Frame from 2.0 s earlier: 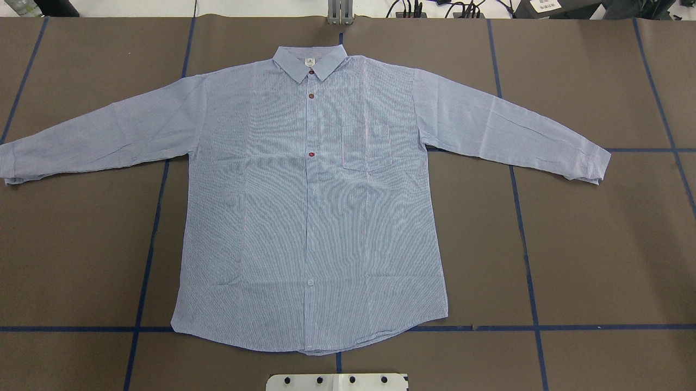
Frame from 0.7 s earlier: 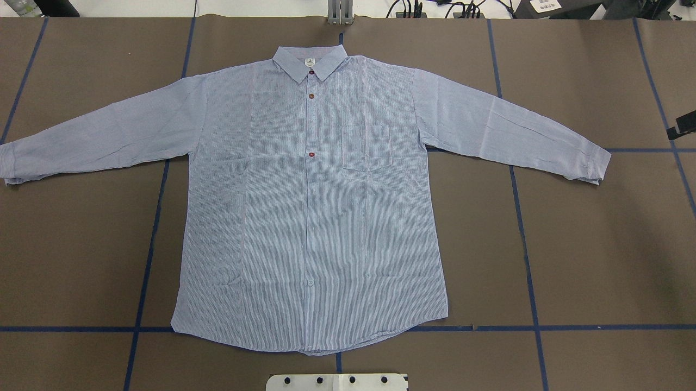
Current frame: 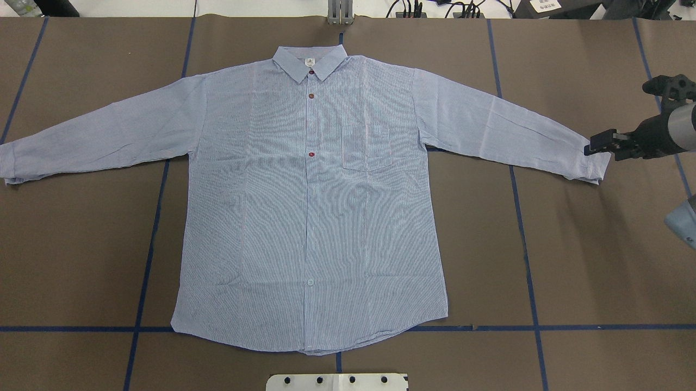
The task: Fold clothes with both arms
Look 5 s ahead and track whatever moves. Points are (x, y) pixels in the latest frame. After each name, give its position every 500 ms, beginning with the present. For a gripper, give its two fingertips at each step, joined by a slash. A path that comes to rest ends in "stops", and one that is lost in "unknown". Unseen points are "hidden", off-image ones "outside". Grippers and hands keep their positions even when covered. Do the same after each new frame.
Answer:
light blue striped shirt: (307, 192) (307, 192) (307, 192) (307, 192) (307, 192) (304, 192) (300, 193) (295, 195) stops
robot's right gripper: (587, 151)/(619, 156) (583, 162)/(604, 166) (584, 170)/(605, 173) (583, 174)/(603, 178) (587, 175)/(589, 175) (558, 152)/(559, 152) (459, 112)/(460, 112) (367, 103)/(368, 103) (302, 112)/(303, 112) (279, 133)/(281, 133) (248, 131)/(275, 129)

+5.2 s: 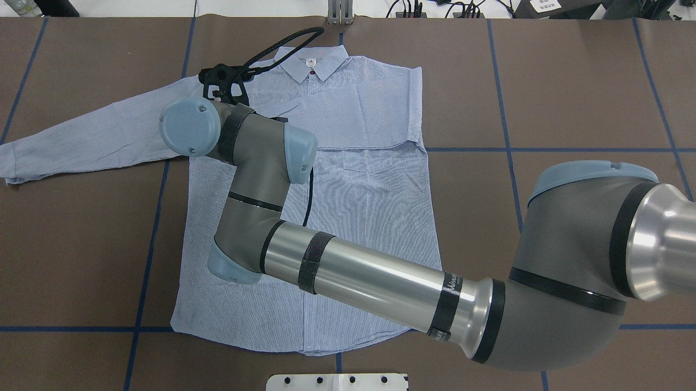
robot's left gripper: outside outside outside outside outside outside outside outside/(12, 175) outside/(18, 178) outside/(19, 176) (1, 174)/(19, 174)
robot's right gripper: (239, 131)/(277, 127) (251, 115)/(291, 114) (306, 90)/(348, 87) (411, 84)/(453, 76) (486, 89)/(528, 79) (506, 97)/(548, 88) stops

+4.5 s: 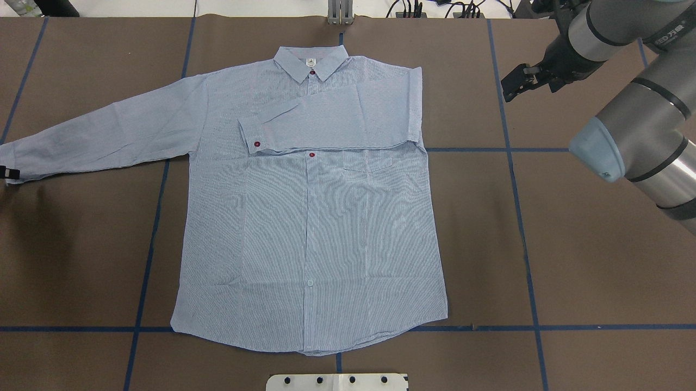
light blue striped shirt: (290, 197) (290, 197) (290, 197) (291, 197) (294, 197) (298, 198) (305, 201) (309, 203) stops
robot's left gripper: outside/(19, 175) (1, 174)/(20, 174) (11, 172)/(17, 172) (20, 168)/(20, 168) (44, 144)/(44, 144) (99, 90)/(99, 90) (200, 79)/(200, 79) (285, 86)/(286, 86) (316, 111)/(317, 111) (344, 154)/(345, 154) (366, 186)/(379, 183)

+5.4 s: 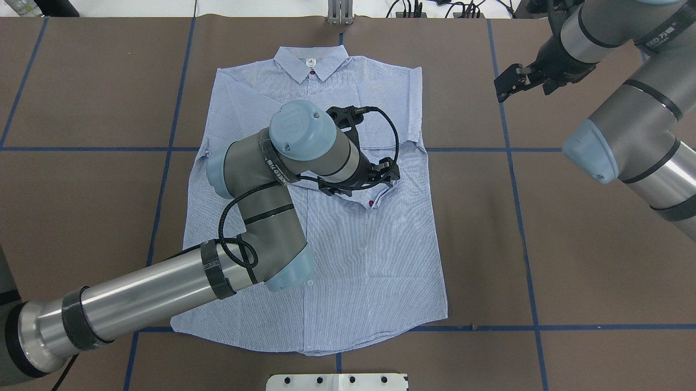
robot's left gripper: (351, 192)/(387, 184) (286, 205)/(326, 204) (211, 226)/(250, 229) (153, 251)/(191, 255) (164, 290)/(199, 292) (167, 306)/(193, 309) (169, 314)/(192, 316) (171, 319)/(191, 321) (181, 321)/(183, 321) (183, 321)/(183, 321) (187, 321)/(188, 321)
robot's right gripper: (498, 99)/(541, 92) (452, 149)/(497, 149) (452, 245)/(498, 249) (451, 288)/(498, 293) (450, 290)/(497, 295) (450, 290)/(497, 295) (450, 290)/(497, 295) (450, 290)/(497, 295) (450, 290)/(498, 295) (453, 291)/(499, 296) (456, 292)/(496, 297)

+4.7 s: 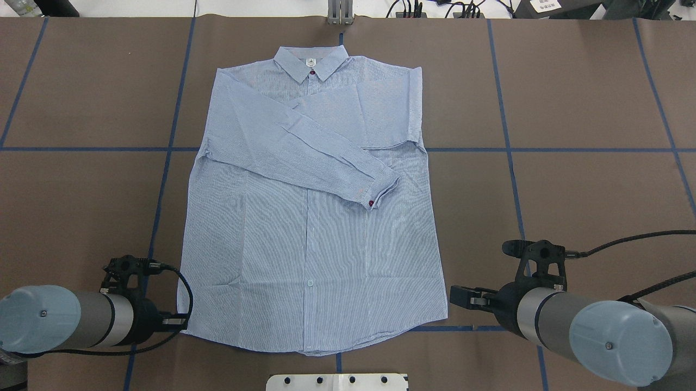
light blue striped shirt: (312, 205) (313, 205) (314, 205) (314, 205) (314, 205) (314, 205) (314, 206) (317, 214) (326, 244) (333, 251) (335, 226)
robot's left gripper: (184, 321)/(184, 321) (190, 321)/(190, 321) (193, 319)/(194, 319) (193, 319)/(193, 319) (192, 319)/(193, 319) (192, 319)/(193, 319) (193, 319)/(193, 319) (196, 322)/(197, 322) (186, 352)/(187, 352) (171, 383)/(171, 383) (192, 308)/(192, 308)
robot's right gripper: (456, 291)/(500, 297) (454, 293)/(492, 297) (439, 291)/(464, 295) (435, 303)/(455, 306) (437, 309)/(456, 311) (435, 312)/(450, 314) (437, 313)/(438, 313) (440, 312)/(441, 312) (472, 337)/(473, 337) (499, 350)/(500, 350) (488, 285)/(489, 285)

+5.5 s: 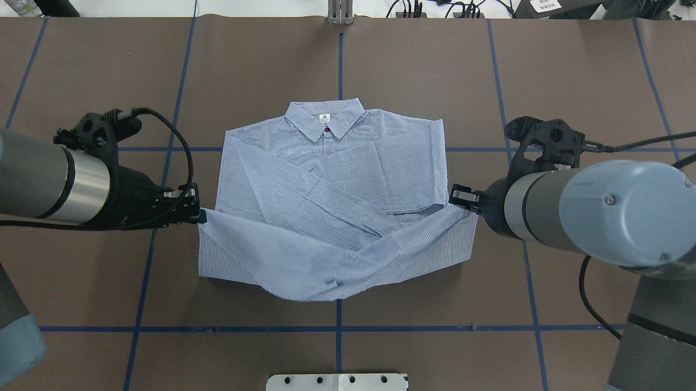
light blue striped shirt: (336, 200) (334, 190) (334, 187) stops
robot's left gripper: (204, 220)/(205, 219) (210, 153)/(211, 152) (225, 137)/(225, 137) (227, 137)/(227, 137) (223, 131)/(224, 131) (210, 121)/(221, 120) (180, 122)/(213, 122) (172, 184)/(206, 186) (193, 226)/(226, 228) (196, 234)/(230, 237) (199, 242)/(231, 245)
robot's right gripper: (470, 206)/(471, 206) (460, 151)/(461, 151) (449, 142)/(450, 142) (454, 132)/(455, 132) (459, 129)/(460, 129) (455, 126)/(458, 127) (445, 109)/(478, 113) (447, 105)/(488, 109) stops

